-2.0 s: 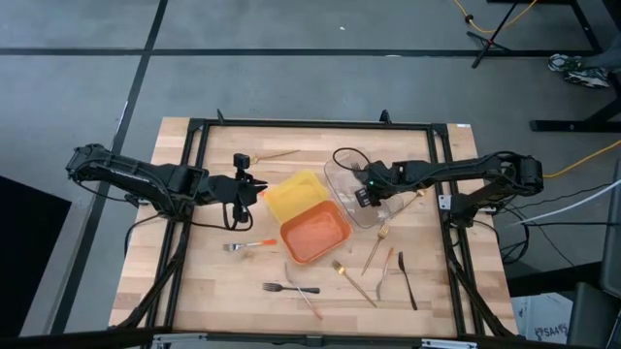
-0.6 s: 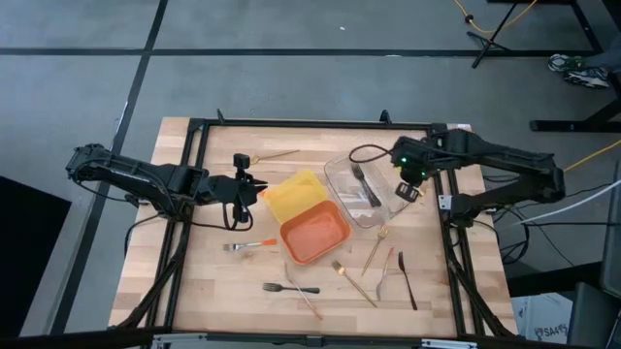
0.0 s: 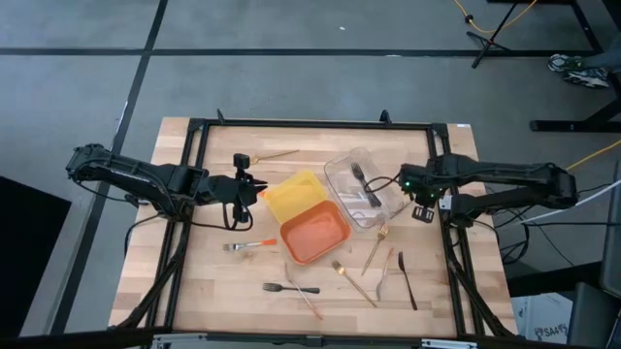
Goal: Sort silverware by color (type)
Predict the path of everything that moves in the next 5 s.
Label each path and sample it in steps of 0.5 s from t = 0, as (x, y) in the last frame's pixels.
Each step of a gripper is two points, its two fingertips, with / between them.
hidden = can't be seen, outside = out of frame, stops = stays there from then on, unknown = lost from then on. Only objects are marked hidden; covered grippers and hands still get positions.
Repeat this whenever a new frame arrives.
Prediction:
robot's right gripper: (421, 202)/(422, 198) (412, 204)/(413, 201) (404, 207)/(405, 204) (401, 209)/(402, 206) (407, 208)/(408, 205) (410, 210)/(410, 207) (409, 210)/(410, 207) (417, 199)/(419, 196) (416, 197)/(419, 196) (412, 194)/(415, 193) (414, 184)/(417, 185)

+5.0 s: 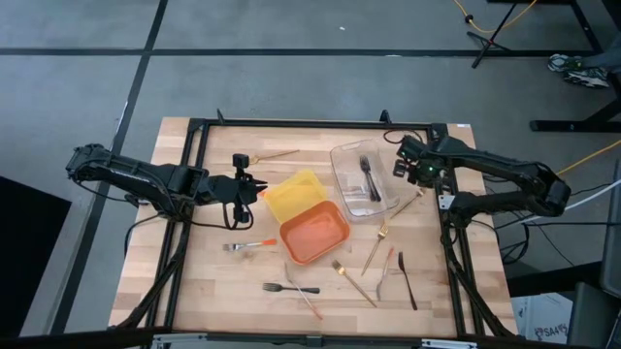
gold fork: (408, 204) (408, 204) (408, 204) (408, 204) (409, 205) (413, 199) (416, 188) (409, 166) (384, 147) (346, 156) (327, 202)
robot's right gripper: (414, 184)/(417, 185) (412, 193)/(415, 195) (413, 196)/(416, 198) (414, 200)/(417, 201) (416, 199)/(417, 200) (417, 196)/(417, 196) (417, 182)/(417, 182) (414, 154)/(414, 154) (380, 124)/(380, 124) (331, 152)/(331, 152) (313, 199)/(313, 199)

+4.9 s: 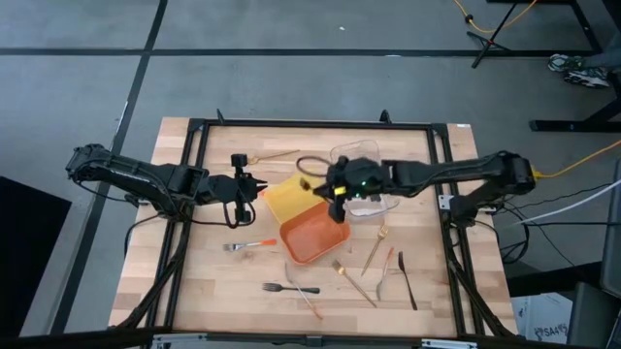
gold fork: (327, 197) (326, 222) (332, 227) (334, 231) (322, 230) (319, 231) (316, 231) stops
robot's left gripper: (267, 183)/(267, 185) (267, 183)/(267, 185) (267, 183)/(267, 185) (267, 183)/(267, 185) (267, 183)/(267, 185) (267, 183)/(268, 185) (267, 183)/(267, 185) (267, 183)/(267, 185) (267, 183)/(267, 185) (272, 174)/(273, 177) (271, 137)/(275, 143)
robot's right gripper: (314, 192)/(314, 192) (314, 220)/(314, 220) (332, 236)/(332, 236) (328, 230)/(328, 230) (318, 230)/(318, 230) (315, 232)/(315, 232) (310, 230)/(310, 230) (310, 234)/(310, 230) (310, 232)/(309, 227) (311, 204)/(311, 198) (338, 179)/(339, 173)

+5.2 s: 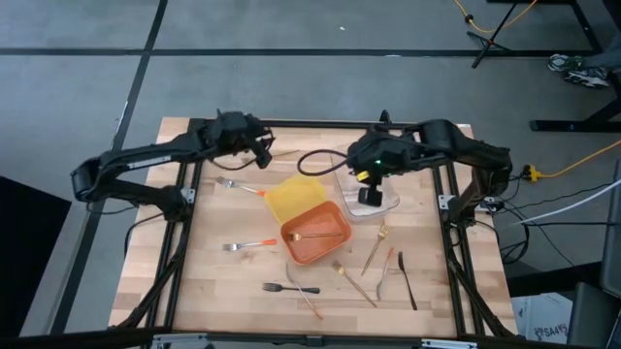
gold fork: (271, 156) (271, 156) (271, 156) (271, 156) (271, 156) (269, 156) (279, 143) (297, 130) (308, 149) (317, 178) (322, 216)
robot's left gripper: (271, 133)/(275, 139) (271, 145)/(274, 150) (270, 151)/(272, 156) (269, 155)/(271, 160) (268, 158)/(270, 161) (270, 157)/(270, 158) (280, 142)/(281, 142) (299, 131)/(299, 131) (315, 140)/(315, 140) (326, 179)/(326, 180) (325, 216)/(325, 216)
robot's right gripper: (352, 172)/(352, 166) (375, 164)/(377, 158) (388, 173)/(391, 168) (394, 185)/(397, 182) (397, 191)/(400, 188) (391, 197)/(394, 194) (388, 197)/(391, 194) (388, 197)/(391, 194) (389, 197)/(391, 194) (388, 203)/(391, 200) (389, 206)/(391, 203)

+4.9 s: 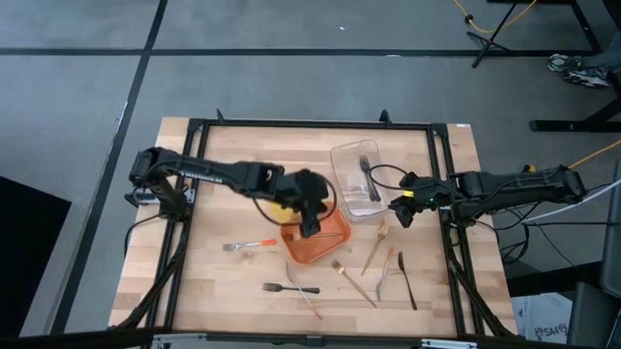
gold fork: (321, 212) (324, 231) (323, 232) (319, 232) stops
robot's left gripper: (326, 210)/(326, 210) (324, 231)/(324, 231) (319, 233)/(319, 233) (314, 229)/(314, 229) (311, 226)/(311, 227) stops
robot's right gripper: (389, 206)/(391, 203) (389, 206)/(391, 203) (389, 206)/(391, 203) (389, 205)/(391, 202) (389, 205)/(391, 202) (389, 205)/(391, 202) (389, 205)/(391, 202) (384, 209)/(385, 206) (378, 214)/(378, 210) (387, 246)/(386, 241) (396, 279)/(394, 273)

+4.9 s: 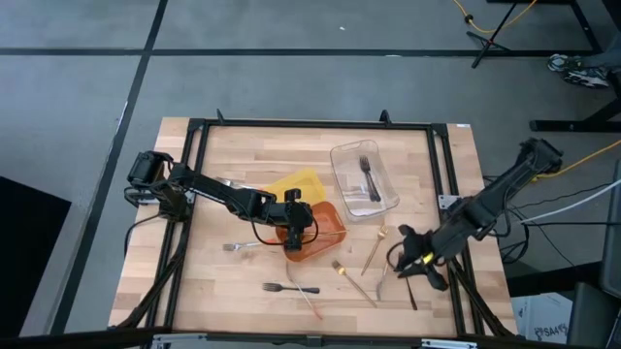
robot's left gripper: (311, 222)/(311, 224) (311, 222)/(311, 224) (311, 222)/(311, 224) (311, 222)/(311, 225) (311, 222)/(311, 225) (311, 222)/(311, 225) (311, 222)/(311, 225) (326, 219)/(326, 222) (333, 212)/(332, 215) (319, 205)/(318, 209) (275, 190)/(275, 194)
robot's right gripper: (397, 277)/(395, 272) (389, 281)/(387, 276) (384, 278)/(381, 274) (384, 276)/(381, 272) (383, 275)/(383, 274) (383, 275)/(383, 274) (383, 275)/(383, 275) (383, 276)/(382, 276) (378, 280)/(378, 280) (375, 277)/(374, 276) (362, 264)/(362, 263)

